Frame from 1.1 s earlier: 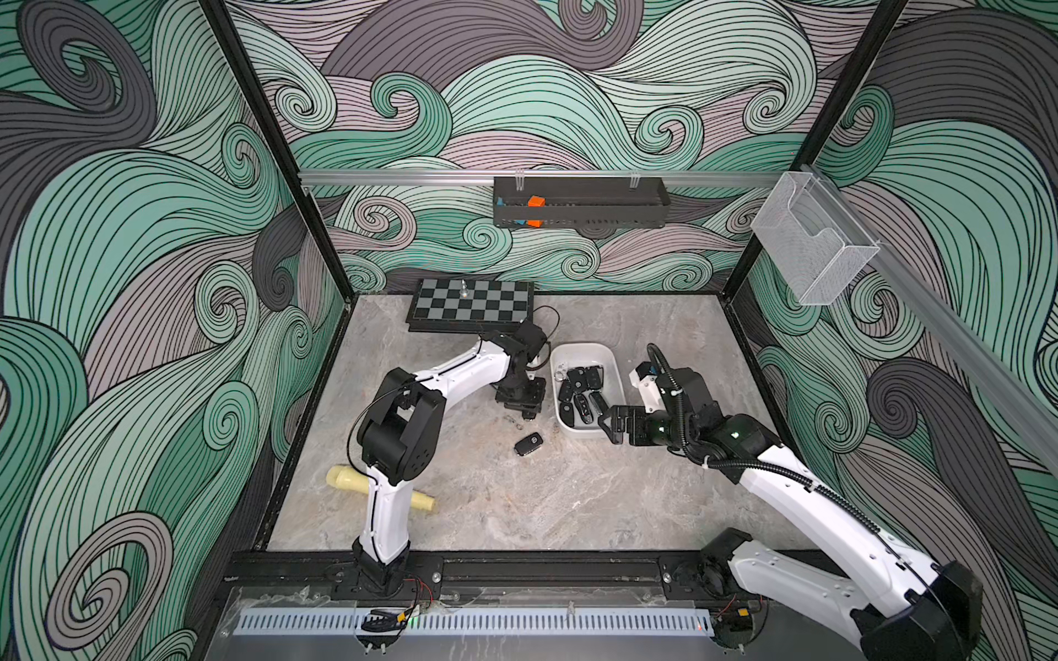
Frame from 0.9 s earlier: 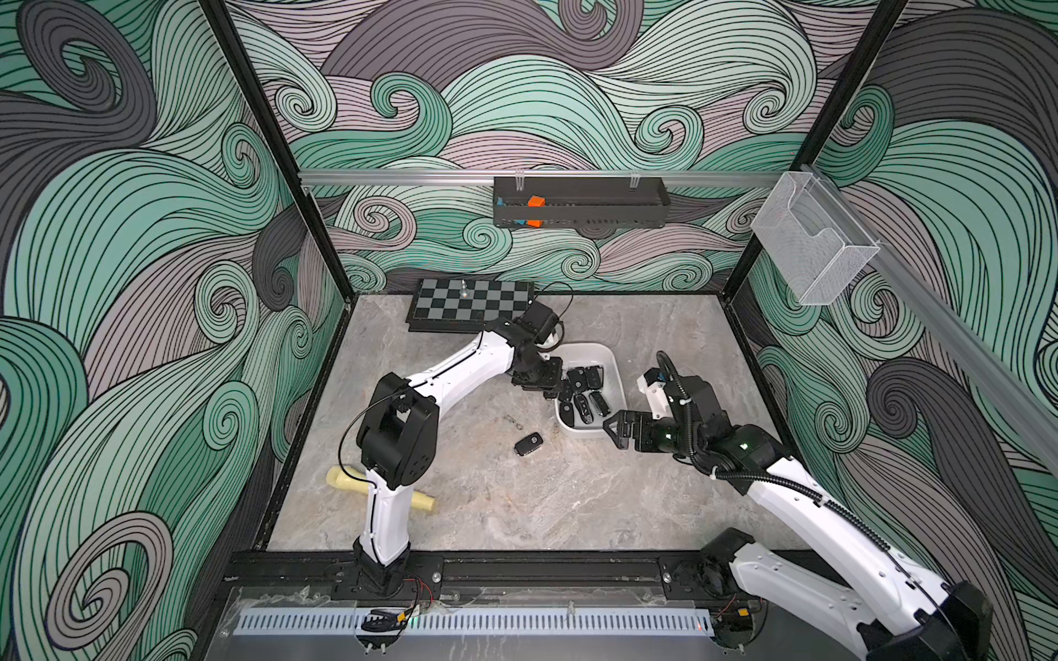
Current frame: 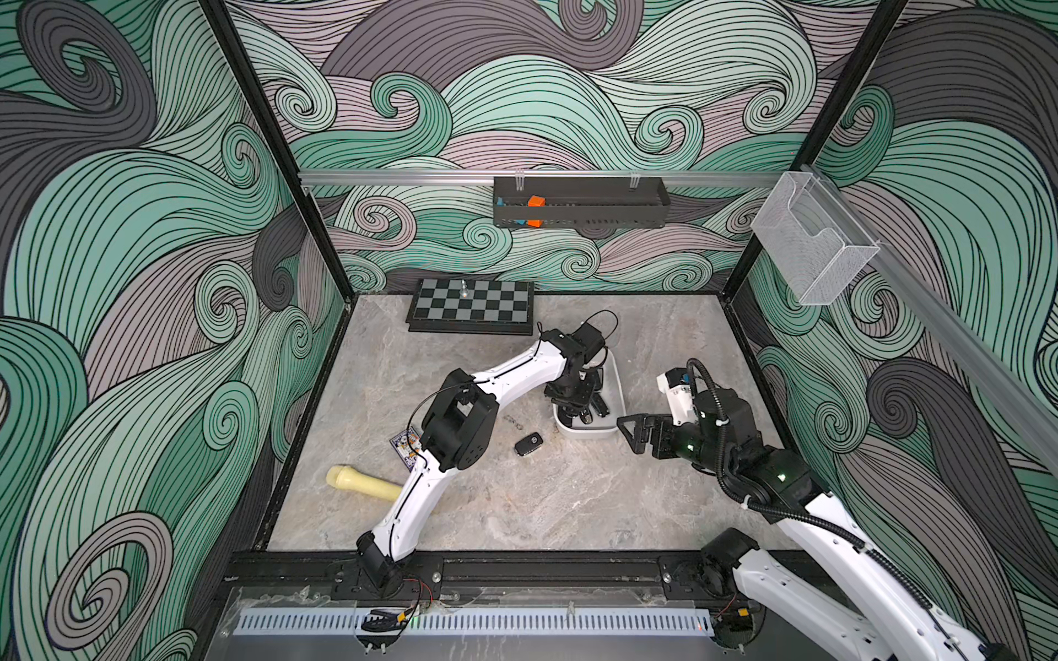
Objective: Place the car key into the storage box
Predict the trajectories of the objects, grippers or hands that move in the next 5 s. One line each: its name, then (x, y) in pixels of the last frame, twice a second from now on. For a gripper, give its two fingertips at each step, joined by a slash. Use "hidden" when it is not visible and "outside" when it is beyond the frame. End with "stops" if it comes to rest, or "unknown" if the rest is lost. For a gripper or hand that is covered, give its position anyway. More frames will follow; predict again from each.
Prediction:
left gripper: (580, 408)/(567, 407) (584, 410)/(567, 408) (577, 399)/(559, 399) (528, 432)/(526, 411) (492, 430)/(491, 403) (478, 430)/(473, 403) (471, 432)/(465, 406) (470, 430)/(464, 403) (471, 429)/(464, 402) (475, 427)/(467, 401) (484, 413)/(476, 389)
right gripper: (618, 423)/(635, 451) (622, 423)/(638, 453) (604, 434)/(623, 459) (565, 462)/(583, 486) (530, 474)/(549, 496) (512, 471)/(530, 492) (501, 461)/(519, 481) (499, 449)/(514, 468) (505, 447)/(518, 461) (511, 441)/(523, 453) (531, 415)/(541, 426)

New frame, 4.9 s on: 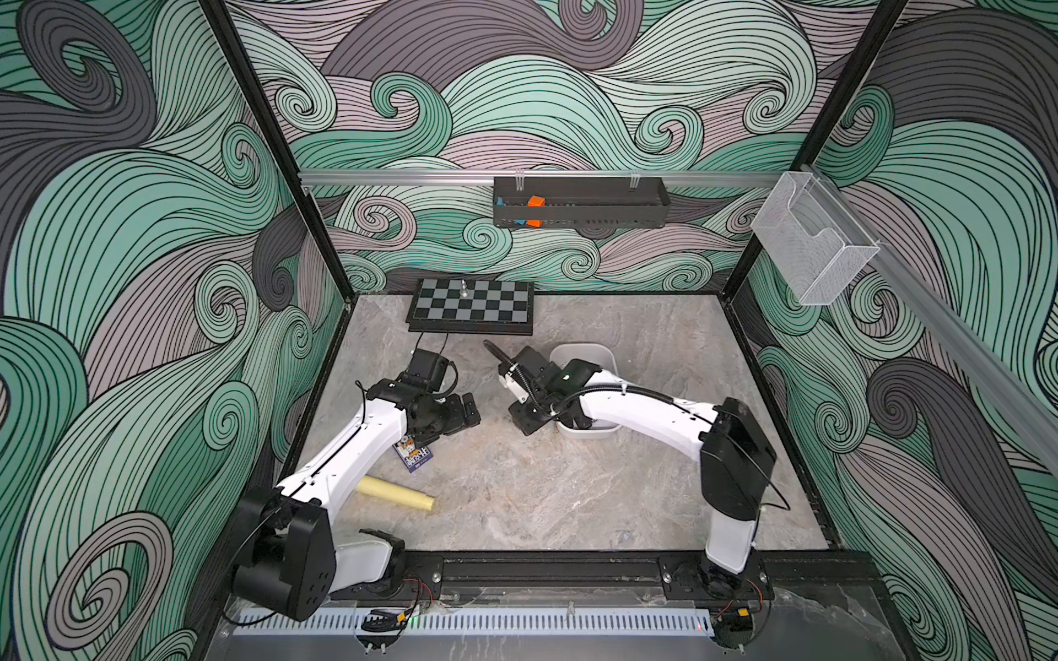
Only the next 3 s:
left gripper: (479, 421)/(471, 397) (498, 390)/(488, 369) (499, 385)/(489, 364) (495, 391)/(485, 368) (477, 395)/(452, 378) (458, 398)/(417, 389) (441, 402)/(387, 398)
right gripper: (517, 423)/(527, 435) (567, 394)/(577, 402) (580, 401)/(591, 406) (577, 405)/(598, 408) (603, 401)/(618, 409) (631, 397)/(638, 410) (655, 393)/(656, 411)

